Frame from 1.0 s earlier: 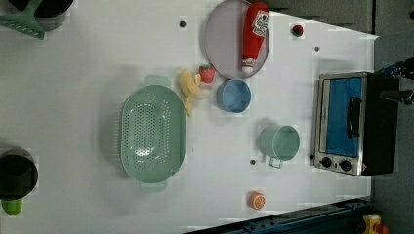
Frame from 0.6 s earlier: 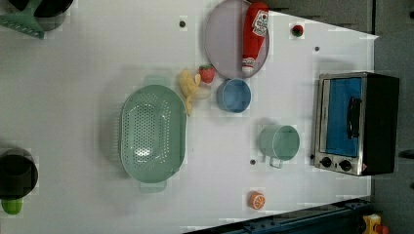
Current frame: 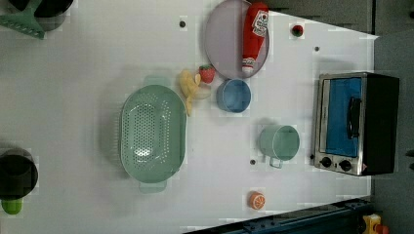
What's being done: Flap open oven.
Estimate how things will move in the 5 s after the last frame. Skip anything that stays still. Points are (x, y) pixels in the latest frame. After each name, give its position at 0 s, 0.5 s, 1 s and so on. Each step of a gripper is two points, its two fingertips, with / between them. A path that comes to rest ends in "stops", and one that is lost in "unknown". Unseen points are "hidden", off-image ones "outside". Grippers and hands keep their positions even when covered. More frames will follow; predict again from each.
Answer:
blue oven door with black handle: (343, 117) (343, 117) (343, 117) (343, 117) (343, 117) (343, 117) (342, 117) (329, 116) (316, 115) (309, 114) (308, 114)
black robot gripper: (409, 166)/(411, 167) (384, 146)/(386, 150) (375, 127)/(376, 131) (368, 129)/(369, 131) (360, 122)/(360, 124) (356, 120)/(357, 122) (354, 120)/(355, 122) (325, 118)/(326, 121) (297, 117)/(298, 120) (286, 118)/(287, 120) (311, 100)/(312, 106)

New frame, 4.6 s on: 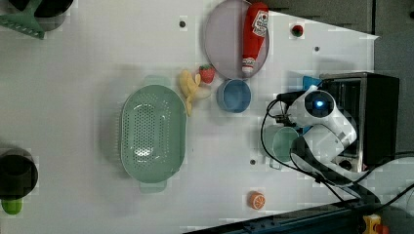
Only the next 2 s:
black robot gripper: (285, 118)/(285, 120) (315, 98)/(316, 104) (332, 86)/(334, 94) outside outside

